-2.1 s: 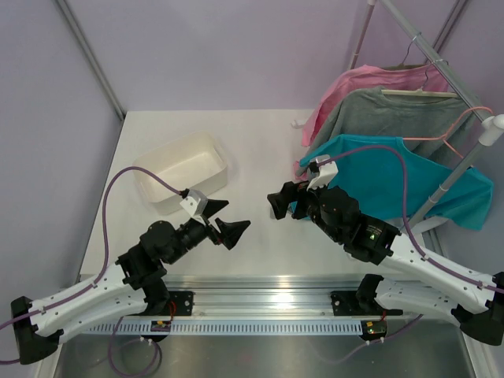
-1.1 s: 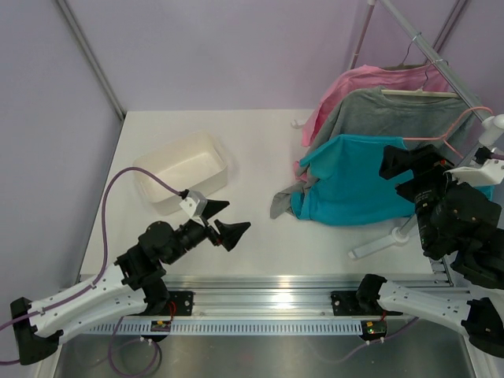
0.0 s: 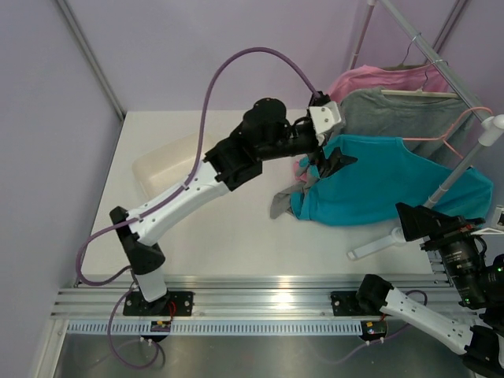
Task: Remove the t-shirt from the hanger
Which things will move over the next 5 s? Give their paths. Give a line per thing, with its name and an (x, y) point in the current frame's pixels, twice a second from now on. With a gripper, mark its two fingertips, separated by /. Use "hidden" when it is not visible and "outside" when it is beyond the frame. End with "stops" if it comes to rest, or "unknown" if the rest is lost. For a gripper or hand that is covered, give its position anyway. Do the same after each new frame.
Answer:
teal t-shirt: (386, 183) (386, 183) (386, 183) (386, 183) (387, 183) (389, 185) (390, 182) (381, 166) (373, 168) (344, 175) (316, 196)
pink wire hanger: (430, 146) (430, 146) (430, 146) (430, 146) (430, 148) (432, 150) (436, 147) (424, 119) (407, 119) (358, 131) (318, 161)
robot's left gripper: (344, 120)/(356, 157) (338, 109)/(347, 143) (352, 125)/(353, 157) (358, 130)/(358, 152) (365, 144)/(365, 158) (363, 155)/(363, 156) (370, 151)/(370, 152) (361, 131)/(362, 132) (347, 136)/(347, 136) (304, 153)/(304, 154) (261, 188)/(261, 189)
robot's right gripper: (400, 202)/(418, 204) (378, 217)/(398, 211) (384, 221)/(403, 214) (385, 222)/(404, 214) (387, 221)/(405, 214) (388, 220)/(406, 213) (388, 220)/(407, 213) (389, 218)/(408, 213) (390, 217)/(410, 213) (370, 211)/(393, 206) (341, 180)/(368, 174)

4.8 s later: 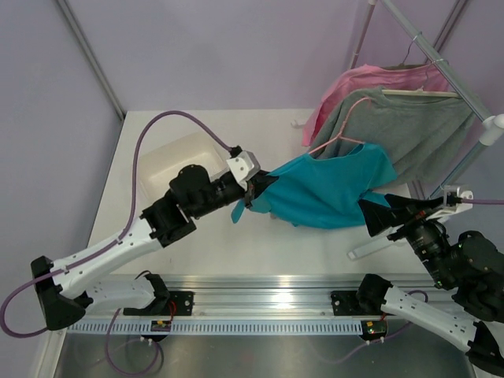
teal t-shirt: (324, 186) (305, 208) (299, 218) (295, 223) (303, 219) (305, 215) (303, 218) (296, 219) (296, 218) (299, 223) (297, 230)
pink wire hanger: (328, 151) (307, 173) (303, 189) (303, 196) (321, 193) (353, 189) (363, 189) (357, 178) (364, 172) (358, 175) (348, 182)
robot's left gripper: (278, 175)/(278, 176) (248, 195)/(248, 196) (247, 211)/(247, 212) (237, 202)/(245, 226) (239, 218)/(240, 223) (210, 198)/(210, 198) (203, 198)/(203, 198) (187, 195)/(187, 195) (193, 194)/(193, 194) (230, 205)/(230, 205) (229, 192)/(229, 192)
robot's right gripper: (361, 199)/(386, 194) (309, 165)/(334, 158) (294, 152)/(305, 149) (304, 154)/(304, 154) (335, 148)/(335, 148) (377, 143)/(377, 143) (389, 145)/(389, 145) (394, 149)/(394, 149) (414, 147)/(414, 147) (387, 118)/(387, 118) (354, 111)/(354, 111)

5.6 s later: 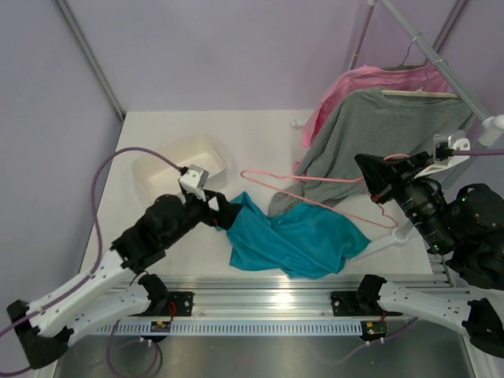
pink wire hanger: (335, 191) (323, 227) (302, 225) (298, 226) (293, 225) (300, 233) (293, 224) (290, 214) (293, 203) (339, 184) (381, 160)
robot's left gripper: (217, 193)/(242, 204) (224, 184)/(241, 211) (274, 211)/(279, 234) (281, 225)/(281, 226) (278, 223)/(278, 224) (278, 227)/(278, 228) (276, 221)/(276, 221) (267, 215)/(267, 215) (272, 204)/(273, 205) (316, 185)/(317, 185) (358, 162)/(359, 163)
robot's right gripper: (359, 154)/(359, 154) (331, 189)/(331, 189) (306, 187)/(306, 187) (302, 186)/(302, 186) (300, 186)/(300, 186) (302, 193)/(302, 193) (302, 199)/(318, 186) (311, 198)/(335, 183) (369, 202)/(389, 187) (464, 232)/(466, 210) (491, 255)/(488, 227)

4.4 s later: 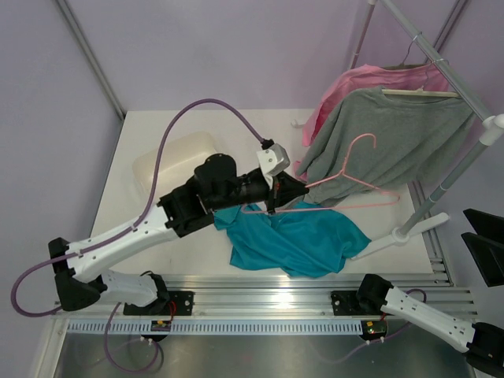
pink wire hanger: (332, 187) (380, 160) (383, 160) (401, 148) (427, 128) (433, 131) (436, 133) (436, 131) (434, 135) (431, 139) (429, 139)
robot's left gripper: (309, 189)/(309, 189) (358, 162)/(358, 163) (354, 164)/(354, 165) (380, 150)/(380, 150) (399, 131)/(399, 132) (405, 135)/(405, 135) (407, 134)/(408, 135) (406, 134)/(407, 134) (405, 138)/(406, 140) (379, 142)/(395, 170) (296, 150)/(320, 176)
robot's right gripper: (467, 231)/(469, 209) (484, 251)/(482, 224) (486, 259)/(484, 230) (483, 259)/(481, 230) (475, 259)/(475, 231) (477, 261)/(477, 232) (482, 263)/(481, 233) (478, 262)/(478, 233) (479, 263)/(479, 233) (486, 265)/(488, 237) (443, 252)/(456, 233)

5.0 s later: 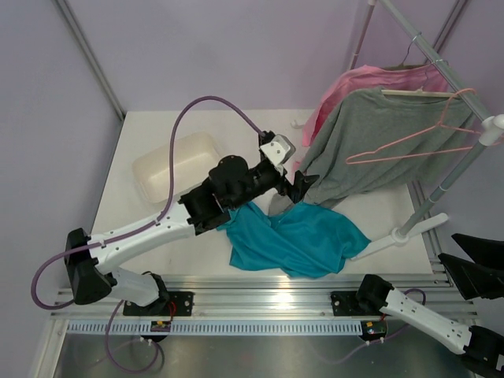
teal t-shirt: (295, 239) (295, 239) (296, 239) (281, 238) (252, 181) (197, 150) (172, 149) (176, 158) (188, 165) (186, 166) (184, 170)
robot's left gripper: (296, 150)/(319, 176) (266, 221)/(286, 240) (272, 228)/(292, 246) (272, 236)/(272, 237) (233, 167)/(234, 167) (178, 128)/(179, 128) (164, 126)/(165, 126) (169, 138)/(170, 138) (184, 149)/(185, 149) (176, 145)/(177, 145) (178, 158)/(179, 158)
robot's right gripper: (443, 252)/(456, 233) (398, 245)/(417, 230) (395, 244)/(414, 230) (397, 247)/(415, 231) (398, 247)/(413, 232) (393, 246)/(409, 230) (401, 251)/(415, 233) (400, 253)/(414, 234) (401, 255)/(415, 236) (403, 257)/(418, 238) (404, 258)/(419, 238)

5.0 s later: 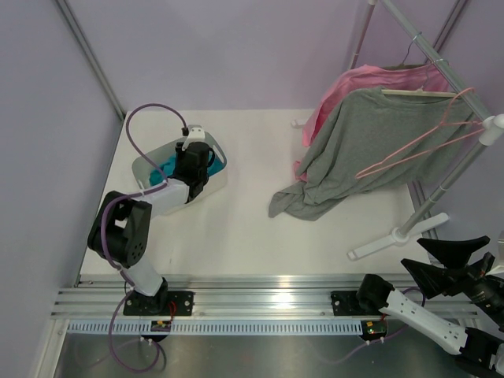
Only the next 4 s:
robot's left gripper: (176, 159)/(182, 159) (166, 157)/(192, 157) (176, 144)/(177, 144) (180, 156)/(180, 156) (176, 169)/(178, 169) (157, 148)/(177, 144) (185, 161)/(211, 166) (211, 205)/(228, 220) (226, 215)/(243, 231)
robot's right gripper: (404, 258)/(419, 238) (406, 259)/(421, 239) (405, 260)/(420, 240) (402, 260)/(417, 240) (402, 260)/(416, 240) (402, 258)/(415, 239) (378, 237)/(398, 226) (319, 213)/(345, 208) (302, 205)/(329, 200)

